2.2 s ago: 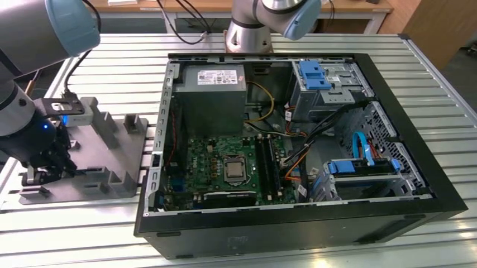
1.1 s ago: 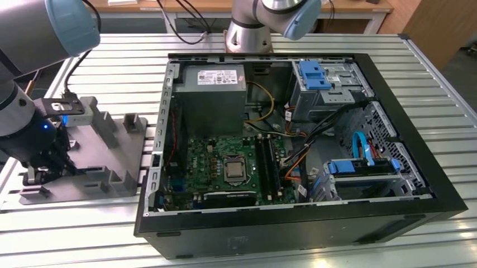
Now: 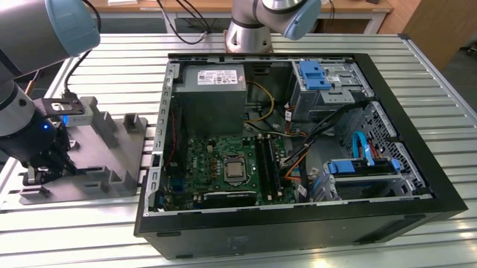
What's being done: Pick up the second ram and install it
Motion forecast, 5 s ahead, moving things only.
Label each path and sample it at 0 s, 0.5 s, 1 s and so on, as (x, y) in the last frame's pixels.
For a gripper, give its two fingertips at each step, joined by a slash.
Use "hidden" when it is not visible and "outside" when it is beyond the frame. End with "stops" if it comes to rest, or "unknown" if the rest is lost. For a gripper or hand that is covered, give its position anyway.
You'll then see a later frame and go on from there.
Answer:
RAM stick: (69, 173) (67, 172) (65, 170) (62, 166) (59, 163) (56, 159) (53, 156) (50, 153) (47, 150) (44, 146) (41, 143)
gripper: (73, 175)/(73, 177) (73, 175)/(72, 176) (70, 172)/(69, 174) (66, 168)/(65, 170) (62, 165)/(61, 166) (59, 162)/(58, 163) (55, 159)/(55, 160) (52, 156)/(52, 158) (49, 153)/(48, 155) (46, 150)/(45, 151) (43, 147)/(42, 149)

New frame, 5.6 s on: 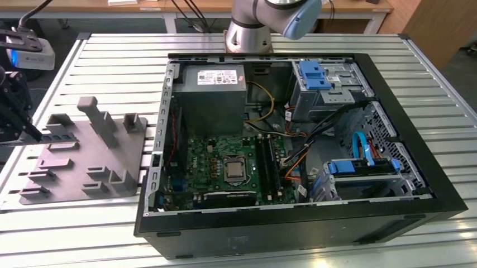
RAM stick: (37, 139) (34, 136) (30, 133) (26, 130) (22, 126) (21, 123) (18, 119) (13, 116) (9, 113) (6, 109) (7, 108)
gripper: (39, 143)/(38, 145) (36, 140)/(35, 142) (33, 137)/(33, 139) (30, 133)/(29, 135) (26, 130)/(25, 132) (23, 127)/(22, 129) (20, 124)/(19, 126) (17, 121)/(16, 123) (13, 117)/(12, 119) (10, 114)/(9, 116) (6, 110)/(5, 112)

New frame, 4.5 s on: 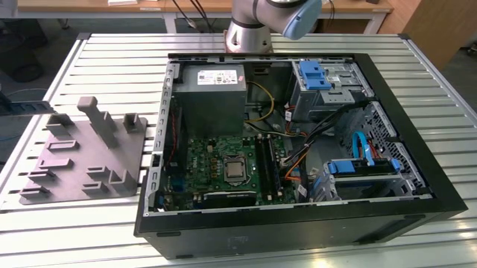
RAM stick: (6, 109) (7, 108) (8, 106) (9, 105) (10, 103) (25, 103) (42, 102) (58, 102) (74, 101) (88, 101) (103, 101)
gripper: (10, 114)/(9, 116) (6, 110)/(5, 112) (5, 109)/(4, 111) (5, 109)/(4, 111) (14, 108)/(13, 110) (31, 107)/(30, 110) (47, 107)/(47, 109) (64, 106)/(63, 109) (80, 106)/(79, 108) (96, 106)/(95, 108) (110, 105)/(109, 107)

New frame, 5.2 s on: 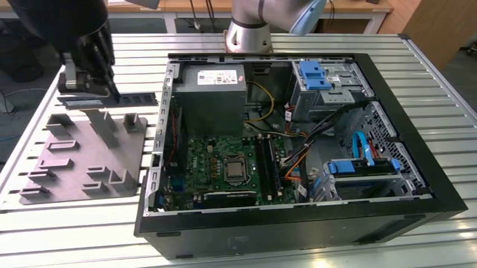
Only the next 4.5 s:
RAM stick: (109, 100) (122, 100) (135, 100) (148, 100) (160, 100) (172, 100) (185, 100) (199, 100) (213, 103) (224, 107)
gripper: (115, 105)/(115, 107) (128, 105)/(128, 107) (141, 104)/(141, 106) (153, 104)/(153, 106) (165, 104)/(165, 106) (177, 104)/(177, 105) (190, 103)/(190, 105) (204, 104)/(204, 106) (218, 107)/(218, 109) (230, 110)/(230, 112)

